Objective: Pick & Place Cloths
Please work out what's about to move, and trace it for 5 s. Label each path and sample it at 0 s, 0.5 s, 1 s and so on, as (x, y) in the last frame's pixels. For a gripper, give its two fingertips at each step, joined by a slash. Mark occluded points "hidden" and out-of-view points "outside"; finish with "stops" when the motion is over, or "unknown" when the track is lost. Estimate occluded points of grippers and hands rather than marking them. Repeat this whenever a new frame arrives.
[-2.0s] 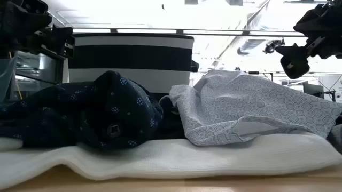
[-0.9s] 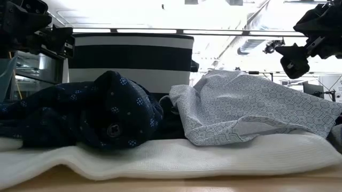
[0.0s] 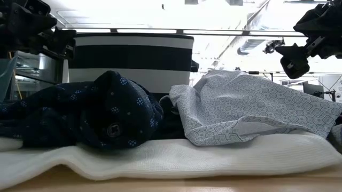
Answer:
navy dotted shirt: (84, 114) (84, 114) (84, 114) (84, 114) (84, 114) (84, 114) (84, 114) (84, 114) (83, 111) (69, 91) (70, 48)
robot's left gripper: (73, 32)/(55, 21) (75, 36)/(60, 19) (78, 31)/(66, 13) (79, 20)/(69, 0) (68, 38)/(48, 20) (105, 64)/(80, 50) (118, 85)/(105, 85) (120, 108)/(108, 112) (115, 113)/(109, 115) (101, 80)/(100, 80) outside

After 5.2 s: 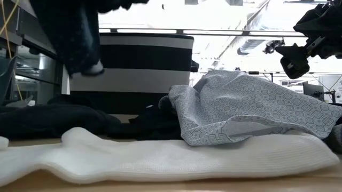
navy dotted shirt: (75, 26) (102, 12) (110, 8) (117, 20) (130, 36) hidden hidden hidden hidden hidden hidden
robot's left gripper: outside outside outside outside (135, 32)/(136, 32) (139, 59)/(139, 59) (140, 83)/(140, 83) (142, 96)/(143, 95) (141, 88)/(150, 84) (148, 52)/(156, 47) (145, 14)/(152, 4)
robot's right gripper: (292, 31)/(276, 50) (292, 31)/(276, 50) (292, 31)/(276, 50) (292, 31)/(276, 50) (292, 31)/(276, 50) (292, 31)/(276, 50) (292, 31)/(276, 50) (292, 31)/(276, 50) (292, 31)/(276, 50) (292, 31)/(276, 50) (285, 31)/(273, 52)

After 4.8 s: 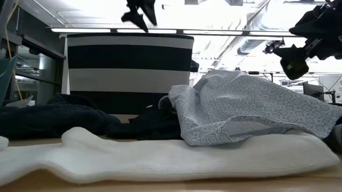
light grey patterned shirt: (247, 108) (247, 108) (247, 108) (247, 108) (247, 108) (247, 110) (247, 111) (238, 94) (224, 63) (199, 14) (199, 6)
robot's left gripper: (147, 30)/(154, 23) (141, 1)/outside (128, 9)/outside (102, 2)/outside (95, 3)/outside stops
robot's right gripper: (288, 33)/(274, 51) (282, 23)/(271, 44) (270, 21)/(265, 38) (283, 52)/(271, 64) (269, 76)/(263, 87) (245, 85)/(248, 99) (248, 111)/(249, 116) (227, 67)/(227, 67) outside outside outside

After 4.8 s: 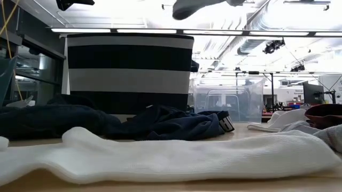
light grey patterned shirt: (199, 6) hidden (172, 6) (182, 13) (164, 21) (143, 33) hidden hidden hidden hidden hidden
robot's left gripper: (94, 3)/outside (94, 3)/outside (94, 3)/outside (94, 3)/outside (94, 3)/outside (94, 3)/outside (92, 5)/outside (92, 5)/outside (91, 7)/outside (91, 7)/outside (84, 13)/outside
robot's right gripper: outside outside outside outside outside (140, 11)/(140, 12) (145, 34)/(146, 34) (141, 24)/(147, 35) (157, 3)/(161, 19) (216, 11)/(226, 22) (251, 26)/(261, 33)

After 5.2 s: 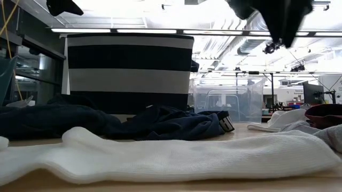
maroon underwear: (327, 116) (327, 116) (327, 116) (328, 115) (329, 114) (323, 100) (291, 75) (260, 51) (235, 43) (228, 81) (235, 95)
robot's left gripper: (82, 14)/outside (81, 14)/outside (80, 16)/(77, 0) (79, 17)/(76, 1) (79, 17)/(76, 1) (79, 17)/(76, 1) (80, 16)/(76, 0) (89, 8)/outside (94, 5)/outside (98, 7)/outside (98, 8)/outside
robot's right gripper: (279, 42)/(291, 47) (336, 71)/outside outside outside outside outside (281, 13)/(282, 13) outside (228, 13)/(228, 13) (219, 57)/(219, 57) (230, 73)/(230, 73)

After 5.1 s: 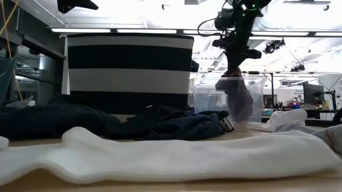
maroon underwear: (236, 96) (237, 99) (238, 106) (239, 109) stops
navy boxer briefs: (172, 125) (172, 125) (172, 125) (172, 125) (172, 125) (172, 125) (173, 125) (175, 124) (179, 124) (189, 124) (185, 112)
robot's left gripper: (98, 8)/outside (97, 9)/outside (94, 11)/outside (90, 13)/outside (91, 13)/outside (90, 12)/outside stops
robot's right gripper: (230, 73)/(231, 73) (231, 79)/(233, 80) (223, 71)/(234, 76) (226, 43)/(236, 50) (220, 34)/(227, 44) (205, 73)/(209, 79) (162, 94)/(170, 96) (171, 110)/(180, 111) (187, 128)/(196, 130) (206, 138)/(207, 139) (190, 93)/(190, 93)

